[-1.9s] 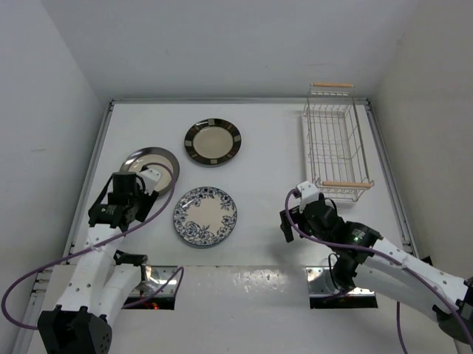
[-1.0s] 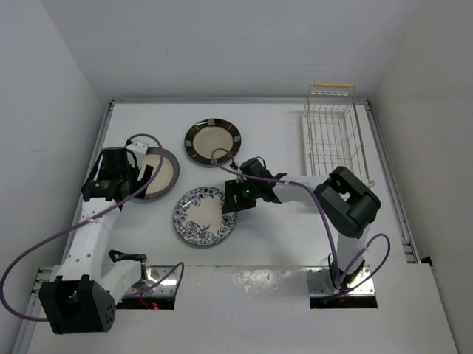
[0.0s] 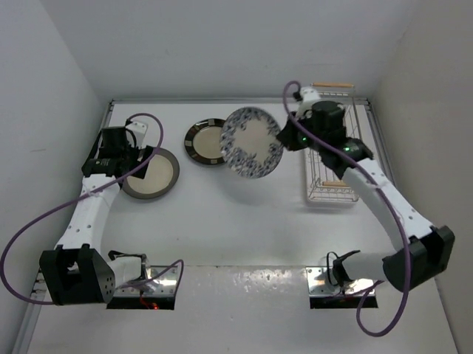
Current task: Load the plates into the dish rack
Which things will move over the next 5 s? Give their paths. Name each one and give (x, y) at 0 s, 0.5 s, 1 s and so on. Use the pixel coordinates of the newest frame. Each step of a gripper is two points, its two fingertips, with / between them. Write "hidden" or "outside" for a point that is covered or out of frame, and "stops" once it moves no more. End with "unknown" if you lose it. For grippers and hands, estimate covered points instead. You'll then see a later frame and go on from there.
blue floral plate: (251, 142) (356, 111) (351, 152) (354, 153) (351, 156) (351, 156) (353, 156) hidden (354, 156) stops
silver-rimmed cream plate: (150, 173) (150, 173) (150, 173) (150, 173) (150, 173) (150, 173) (150, 173) (166, 182) (185, 187) (194, 195) (198, 192)
robot's left gripper: (112, 159)/(139, 168) (115, 157)/(141, 166) (116, 157)/(142, 166) (117, 157)/(143, 166) (117, 157)/(143, 166) (117, 157)/(143, 167) (112, 181)/(135, 182) (140, 179)/(141, 179) (165, 173)/(166, 173) (184, 177)/(185, 177) (181, 163)/(185, 169)
robot's right gripper: (278, 136)/(279, 136) (381, 103)/(383, 103) (376, 143)/(377, 143) (377, 134)/(378, 134) (374, 142)/(375, 141) (359, 144)/(379, 141) (356, 120)/(390, 117) (322, 138)/(354, 131) (249, 174)/(267, 164) (215, 179)/(227, 173) (213, 181)/(213, 181)

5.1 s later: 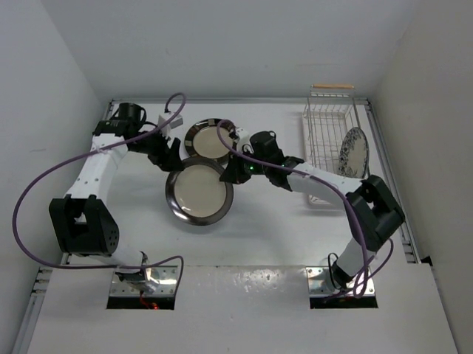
silver-rimmed cream plate: (199, 190) (259, 128) (338, 124) (342, 150) (338, 157) stops
plate with dark patterned rim: (213, 142) (213, 142) (213, 142) (213, 142) (213, 142) (213, 142) (213, 142) (213, 142) (207, 139) (233, 122) (291, 105)
robot's left gripper: (175, 158)/(184, 168) (128, 142)/(152, 149) (124, 147)/(148, 152) (126, 150)/(149, 155) (125, 150)/(149, 156) (125, 150)/(149, 156) (118, 155)/(142, 159) (105, 165)/(131, 168) (102, 168)/(128, 170) (103, 163)/(128, 166) (110, 159)/(135, 161)
robot's right gripper: (221, 177)/(221, 177) (283, 120)/(284, 119) (364, 110)/(365, 110) (361, 138)/(363, 138) (352, 146)/(353, 146) (339, 141)/(360, 138) (277, 103)/(298, 100) (237, 144)/(248, 149) (229, 143)/(230, 143) (245, 128)/(245, 128) (316, 91)/(317, 91)

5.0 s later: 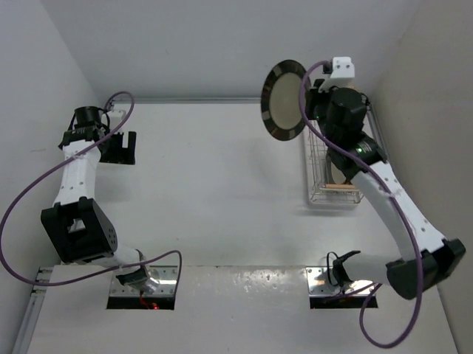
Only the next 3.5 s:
plate with dark patterned rim: (285, 100) (333, 138) (334, 145) (327, 154) stops
robot's left gripper: (110, 160)/(134, 162) (114, 157)/(138, 159) (114, 158)/(138, 160) (114, 157)/(138, 159) (113, 157)/(137, 159) (115, 161)/(139, 163) (130, 172)/(152, 177) (128, 173)/(151, 179)
robot's right gripper: (309, 91)/(311, 91) (350, 114)/(351, 114) (350, 114)/(351, 113) (334, 133)/(335, 133) (323, 132)/(346, 126) (331, 139)/(365, 137) (322, 203)/(347, 211) (325, 206)/(349, 216)

